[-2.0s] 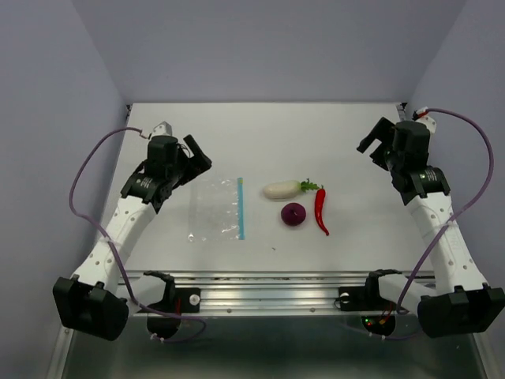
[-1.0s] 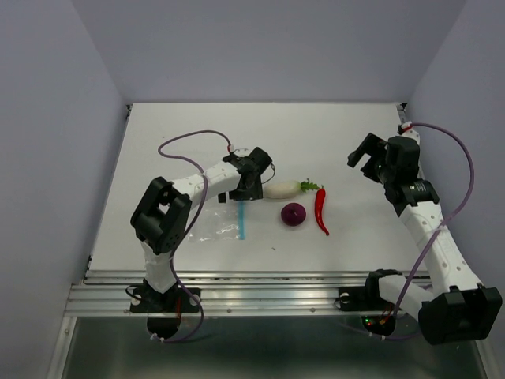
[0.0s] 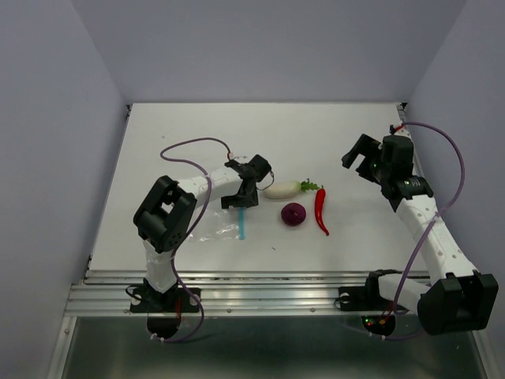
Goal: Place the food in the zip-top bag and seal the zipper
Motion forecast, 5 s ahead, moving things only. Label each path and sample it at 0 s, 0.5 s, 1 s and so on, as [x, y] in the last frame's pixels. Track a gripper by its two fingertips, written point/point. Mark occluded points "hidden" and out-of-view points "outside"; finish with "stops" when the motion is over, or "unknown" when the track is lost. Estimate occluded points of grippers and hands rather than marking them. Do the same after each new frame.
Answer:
clear zip-top bag with blue zipper: [216, 209] [216, 209] [216, 209] [216, 210] [226, 201] [244, 184] stops
robot's left gripper: [229, 208]/[247, 206] [230, 210]/[244, 208] [233, 209]/[244, 208] [240, 207]/[240, 207] [236, 205]/[236, 205] [249, 177]/[249, 177] stops
robot's right gripper: [346, 157]/[369, 169] [345, 157]/[369, 169] [345, 158]/[368, 170] [344, 159]/[368, 170] [340, 160]/[363, 170] [296, 173]/[313, 173] [261, 193]/[279, 187] [250, 187]/[271, 182] [252, 186]/[274, 180] [254, 188]/[275, 182] [252, 192]/[272, 186]

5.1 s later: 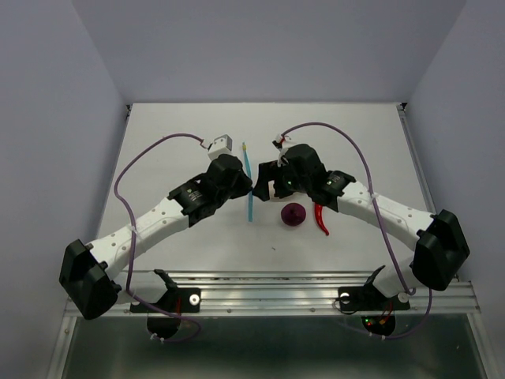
clear zip-top bag with blue zipper: [245, 185] [245, 186] [245, 186] [244, 186] [247, 186] [254, 182] [253, 184] [254, 186] [253, 184] [255, 187] [260, 178]
robot's left gripper: [251, 181]/[251, 181] [250, 180]/[250, 180] [249, 182]/[249, 182] [250, 181]/[250, 181] [249, 182]/[249, 182] [236, 188]/[255, 181] [236, 188]/[255, 183] [237, 186]/[255, 182] [236, 187]/[251, 183] [241, 188]/[241, 188] [241, 181]/[241, 181]
robot's right gripper: [252, 192]/[272, 186] [252, 191]/[266, 187] [250, 193]/[258, 191] [247, 195]/[253, 194] [251, 193]/[251, 193] [255, 188]/[255, 188] [253, 192]/[253, 192] [254, 194]/[254, 194] [255, 192]/[255, 192] [272, 189]/[272, 189] [290, 175]/[290, 175]

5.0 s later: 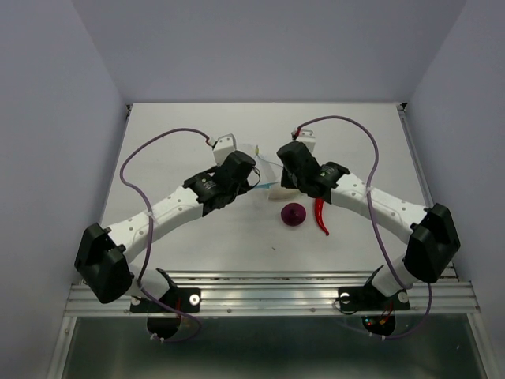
clear zip-top bag with blue zipper: [260, 178] [259, 179] [254, 181] [252, 180] stops
purple onion: [293, 214] [293, 214] [293, 214] [293, 214] [293, 214] [293, 214] [294, 213] [291, 202] [286, 191] [281, 182] [280, 179]
robot's left gripper: [241, 181]/[241, 181] [243, 177]/[243, 177] [246, 177]/[246, 177] [248, 176]/[248, 176] [249, 177]/[249, 177] [250, 176]/[250, 176] [251, 176]/[251, 176] [251, 176]/[251, 176] [252, 176]/[252, 176] stops
robot's right gripper: [289, 175]/[289, 175] [284, 185]/[284, 185] [268, 187]/[282, 186] [273, 186]/[297, 183] [284, 212]/[308, 209] [286, 214]/[310, 212] [287, 213]/[308, 212] [286, 211]/[306, 210] [279, 190]/[298, 189] [266, 188]/[280, 183] [273, 182]/[288, 180]

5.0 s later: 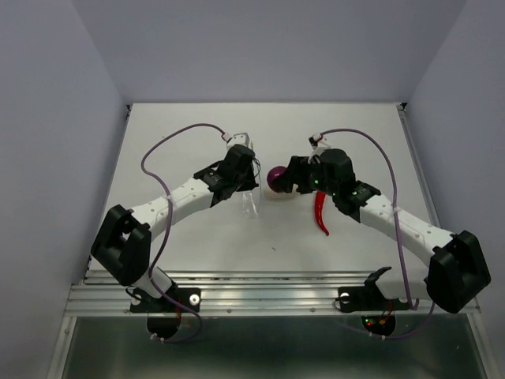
clear zip-top bag with blue zipper: [251, 183] [252, 183] [253, 183] [251, 186] [249, 189] [249, 186] [251, 183] [253, 182] [254, 182] [259, 178] [258, 170]
purple onion: [280, 179] [271, 167] [262, 156] [265, 161] [269, 169] [280, 185] [287, 203] [291, 219] stops
robot's left gripper: [254, 180]/[254, 180] [257, 179]/[257, 179] [257, 179]/[257, 179] [255, 176]/[255, 176] [253, 178]/[253, 178] [251, 179]/[251, 179] [254, 180]/[254, 180] [255, 179]/[255, 179] [257, 179]/[257, 179] [259, 175]/[259, 175] [259, 161]/[259, 161]
robot's right gripper: [274, 180]/[290, 179] [263, 154]/[279, 155] [255, 156]/[270, 158] [250, 151]/[262, 154] [259, 168]/[275, 171] [276, 183]/[295, 183] [287, 220]/[305, 220] [280, 202]/[303, 201] [261, 175]/[283, 175] [262, 174]/[274, 174] [260, 170]/[263, 170]

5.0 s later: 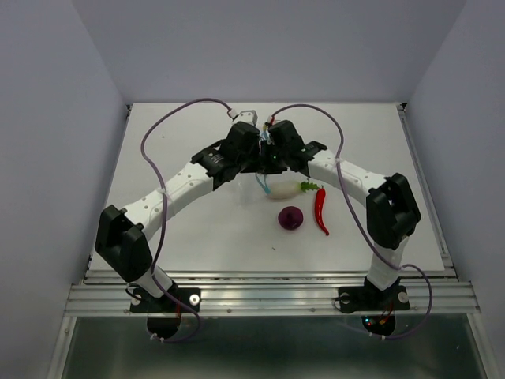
clear zip-top bag with blue zipper: [257, 171] [263, 169] [266, 169] [267, 171] [270, 172] [264, 170] [255, 170] [241, 173] [237, 174] [241, 178] [243, 180]
robot's left gripper: [260, 162]/[260, 162] [237, 160]/[237, 160] [230, 159]/[230, 159] [236, 158]/[236, 158] [242, 163]/[242, 163] [241, 161]/[241, 161] [235, 163]/[235, 163] [220, 170]/[220, 170] [216, 170]/[216, 170] [222, 173]/[222, 173] [226, 175]/[226, 175]
robot's right gripper: [259, 170]/[262, 170] [280, 172]/[283, 172] [282, 167]/[284, 167] [280, 166]/[286, 165] [268, 168]/[286, 166] [272, 158]/[292, 156] [296, 195]/[319, 195] [295, 204]/[318, 203] [289, 213]/[311, 209] [284, 221]/[307, 216] [281, 220]/[301, 216]

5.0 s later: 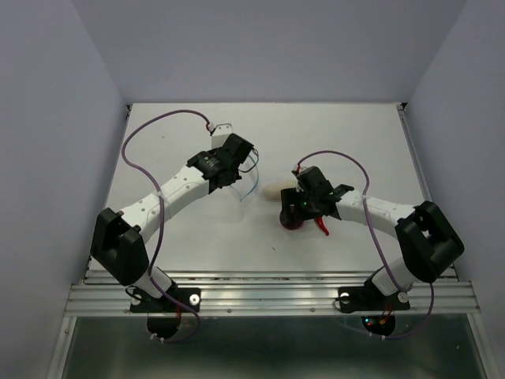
clear zip-top bag with blue zipper: [243, 180] [249, 179] [253, 179] stops
purple onion: [292, 218] [280, 183] [259, 167] [254, 168] [254, 184] [253, 190] stops
white radish with green leaves: [288, 189] [288, 189] [288, 189] [288, 189] [291, 189] [292, 188] [290, 187] [290, 187] [296, 186] [287, 148] [252, 151]
robot's left gripper: [226, 175]/[226, 175] [231, 175]/[231, 175] [236, 175]/[236, 175] stops
robot's right gripper: [281, 220]/[301, 216] [269, 185]/[288, 181] [248, 169]/[264, 165] [245, 166]/[263, 162] [244, 166]/[267, 161] [251, 160]/[274, 157] [297, 160]/[319, 169] [286, 184]/[309, 193] [289, 190]/[303, 194] [278, 157]/[291, 159] [244, 158]/[258, 158]

